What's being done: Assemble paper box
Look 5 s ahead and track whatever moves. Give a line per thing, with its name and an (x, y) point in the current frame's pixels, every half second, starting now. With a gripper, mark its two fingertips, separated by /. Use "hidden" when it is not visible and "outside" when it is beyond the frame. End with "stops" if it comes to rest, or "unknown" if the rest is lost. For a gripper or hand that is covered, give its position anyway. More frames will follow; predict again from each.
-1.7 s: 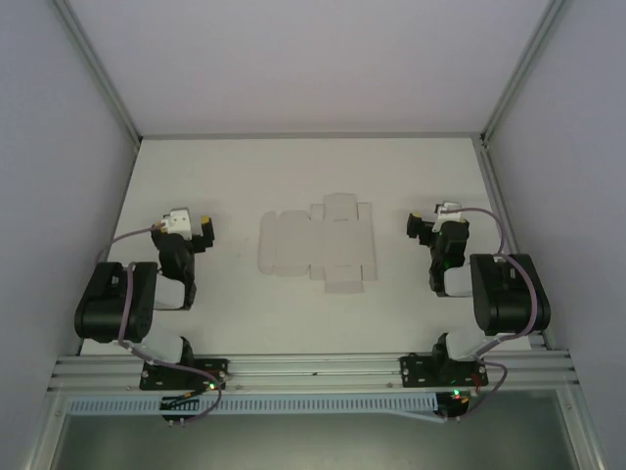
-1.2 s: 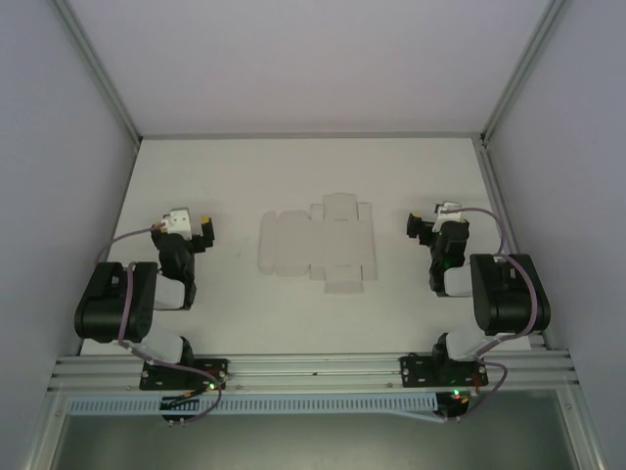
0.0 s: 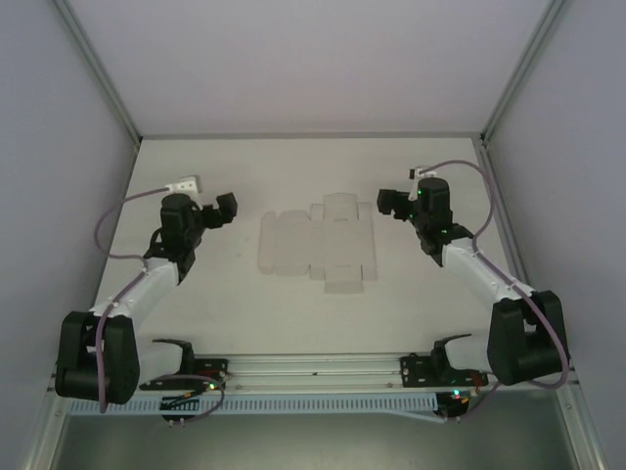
white paper box: (320, 243) (319, 243) (318, 242) (317, 239) (316, 224) (318, 186) (314, 179) (312, 204) (310, 244) (309, 256) (311, 261)
robot's left gripper: (195, 199)/(227, 192) (240, 233)/(268, 225) (253, 239)/(278, 232) (275, 232)/(284, 230) (277, 210)/(277, 210) (264, 184)/(264, 184) (256, 186)/(256, 187) (239, 186)/(258, 192) (196, 234)/(229, 222) (207, 233)/(239, 223) (215, 229)/(246, 219)
robot's right gripper: (386, 189)/(417, 191) (360, 227)/(372, 229) (361, 232)/(368, 233) (360, 232)/(366, 233) (368, 209)/(387, 214) (375, 194)/(394, 192) (374, 194)/(376, 192) (365, 205)/(365, 205) (355, 248)/(355, 248) (348, 231)/(348, 231) (334, 221)/(334, 221)

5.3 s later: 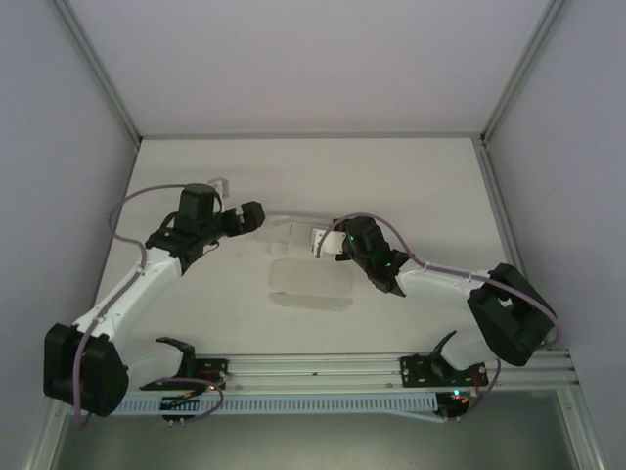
robot's left gripper: (228, 217)/(259, 208) (245, 217)/(275, 212) (245, 223)/(278, 222) (252, 222)/(286, 223) (257, 219)/(293, 217) (212, 236)/(246, 228) (219, 256)/(249, 247) (240, 243)/(267, 240) (256, 246)/(284, 247) (258, 246)/(287, 247) (223, 235)/(255, 228)

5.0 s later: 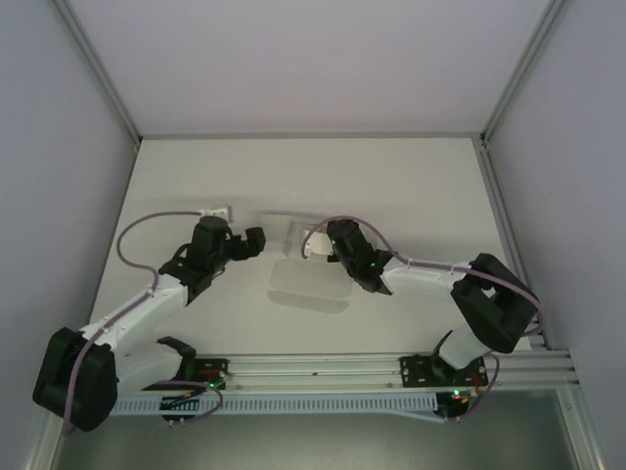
white paper box: (313, 260) (314, 259) (316, 265) (318, 267) (320, 269) (321, 273) (320, 274) (318, 274) (315, 276) stops
robot's left gripper: (224, 235)/(256, 229) (208, 225)/(236, 213) (241, 218)/(264, 215) (265, 230)/(279, 231) (284, 235)/(294, 240) (288, 250)/(298, 256) (293, 251)/(300, 256) (292, 248)/(295, 250) (292, 244)/(298, 247) (293, 241)/(293, 242) (288, 239)/(292, 240)
robot's right gripper: (329, 222)/(329, 222) (325, 221)/(325, 221) (328, 226)/(328, 225) (330, 224)/(330, 224) (331, 226)/(331, 226) (332, 236)/(332, 236) (332, 239)/(332, 239) (333, 241)/(333, 241) (330, 242)/(330, 241) (329, 242)/(329, 242) (325, 243)/(326, 243)

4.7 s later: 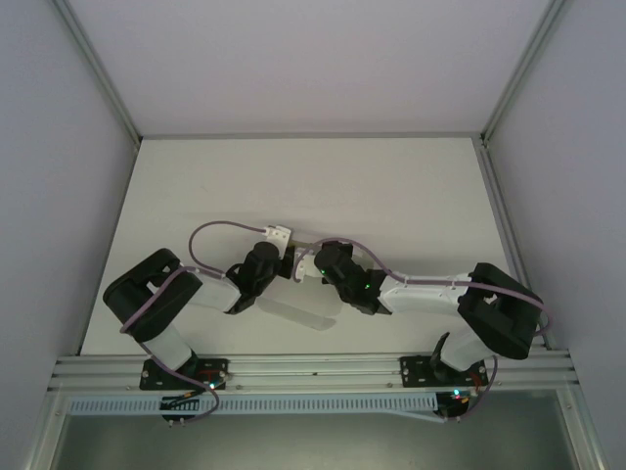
white paper box: (310, 278) (311, 278) (311, 277) (311, 276) (306, 279) (302, 282) (302, 285) (302, 284) (300, 277) (295, 255) (294, 258)
robot's left gripper: (288, 241)/(289, 242) (286, 240)/(294, 242) (293, 241)/(293, 241) (288, 240)/(288, 240) (277, 245)/(278, 246) (284, 245)/(285, 245) (288, 246)/(292, 248) (287, 246)/(292, 248) (280, 237)/(280, 237) (263, 224)/(264, 224) (264, 228)/(264, 228)
robot's right gripper: (325, 243)/(325, 242) (328, 243)/(328, 243) (328, 244)/(328, 244) (324, 244)/(324, 244) (323, 262)/(326, 246) (312, 224)/(341, 196) (302, 236)/(330, 219) (297, 238)/(325, 221) (307, 225)/(341, 209) (341, 218)/(377, 213) (327, 230)/(360, 224)

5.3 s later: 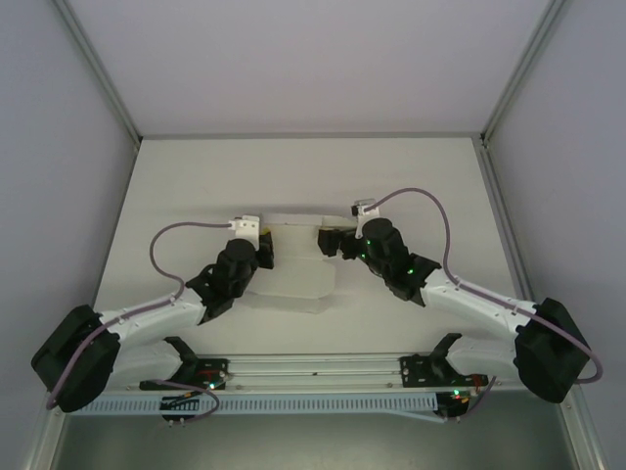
robot's right gripper: (323, 227)/(355, 221) (324, 224)/(354, 218) (344, 236)/(378, 234) (342, 236)/(375, 234) (322, 237)/(352, 231) (323, 233)/(353, 226) (377, 215)/(410, 215) (347, 230)/(367, 223) (323, 247)/(336, 235) (309, 251)/(319, 238) (306, 237)/(318, 228)

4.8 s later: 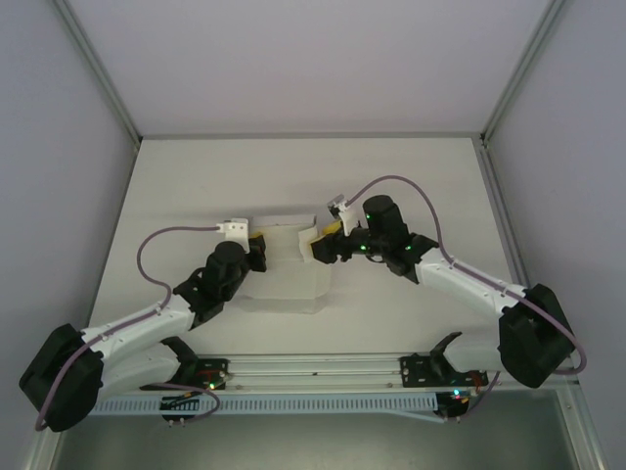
white paper box: (285, 260) (293, 253) (296, 248) (297, 245) (288, 248) (286, 249) (289, 254) (299, 266) (304, 262) stops
robot's left gripper: (259, 232)/(259, 232) (262, 231)/(262, 231) (261, 224)/(261, 224) (265, 226)/(265, 226) (257, 230)/(257, 230) (272, 214)/(272, 214) (305, 222)/(305, 222) (320, 245)/(318, 249) (333, 225)/(326, 256) (273, 159)/(305, 184) (213, 215)/(250, 213)
robot's right gripper: (308, 242)/(321, 230) (316, 223)/(318, 222) (327, 213)/(328, 212) (329, 211)/(331, 211) (311, 221)/(335, 209) (345, 202)/(381, 195) (385, 230)/(420, 233) (394, 240)/(428, 245) (389, 245)/(423, 249) (364, 246)/(396, 242) (311, 236)/(332, 228)

